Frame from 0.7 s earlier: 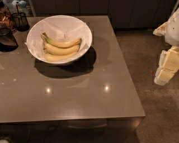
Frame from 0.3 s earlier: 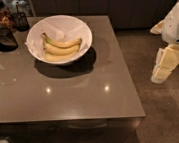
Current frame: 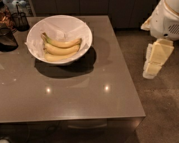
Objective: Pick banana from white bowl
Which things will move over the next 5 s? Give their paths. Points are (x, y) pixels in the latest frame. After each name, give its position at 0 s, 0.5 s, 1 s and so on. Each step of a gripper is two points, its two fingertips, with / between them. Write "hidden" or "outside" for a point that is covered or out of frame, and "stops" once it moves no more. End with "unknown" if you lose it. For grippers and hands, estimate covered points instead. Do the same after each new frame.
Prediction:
white robot gripper with tan fingers: (148, 77)/(142, 28) (138, 72)/(131, 25) (125, 66)/(120, 22) (111, 60)/(107, 20) (94, 56)/(92, 18) (86, 52)/(84, 16) (76, 49)/(74, 15) (69, 52)/(69, 20) (65, 53)/(65, 24) (63, 53)/(62, 25) (61, 52)/(61, 26)

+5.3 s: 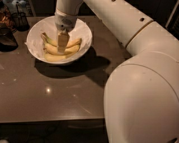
yellow banana: (59, 57) (59, 57) (59, 57) (59, 57) (59, 57) (59, 57) (59, 57) (59, 57) (59, 57) (59, 55) (59, 49)
white robot gripper with tan fingers: (61, 52)/(61, 27) (62, 54)/(62, 30) (63, 59)/(64, 34) (64, 60)/(64, 36) (65, 60)/(65, 36) (64, 61)/(64, 38) (64, 62)/(64, 39) (64, 62)/(65, 45) (65, 61)/(65, 53) (65, 60)/(65, 52) (64, 56)/(65, 47)

